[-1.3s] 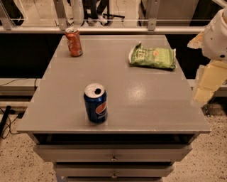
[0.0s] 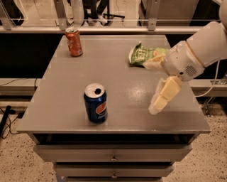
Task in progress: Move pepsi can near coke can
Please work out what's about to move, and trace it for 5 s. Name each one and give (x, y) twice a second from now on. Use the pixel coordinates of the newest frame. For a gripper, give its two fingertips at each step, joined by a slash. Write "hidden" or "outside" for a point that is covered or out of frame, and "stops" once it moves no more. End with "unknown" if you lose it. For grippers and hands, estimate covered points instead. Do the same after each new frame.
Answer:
blue pepsi can: (96, 103) (96, 103) (96, 103) (96, 102) (97, 95) (106, 79) (108, 74) (94, 55) (87, 40) (86, 33) (88, 39)
robot gripper: (153, 112)/(144, 65) (127, 118)/(120, 75) (110, 122)/(105, 79) (95, 111)/(97, 84) (91, 99)/(97, 79) (100, 83)/(107, 64) (102, 77)/(109, 59) (88, 58)/(94, 42) (80, 43)/(87, 28) (78, 35)/(85, 22) (80, 40)/(87, 28)

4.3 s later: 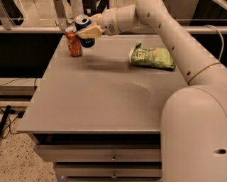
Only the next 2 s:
blue pepsi can: (85, 31) (87, 37) (89, 43) (88, 44) (88, 45)
robot gripper: (77, 34)/(84, 21) (80, 38)/(86, 26) (82, 43)/(88, 32) (81, 45)/(87, 33) (80, 46)/(87, 34)

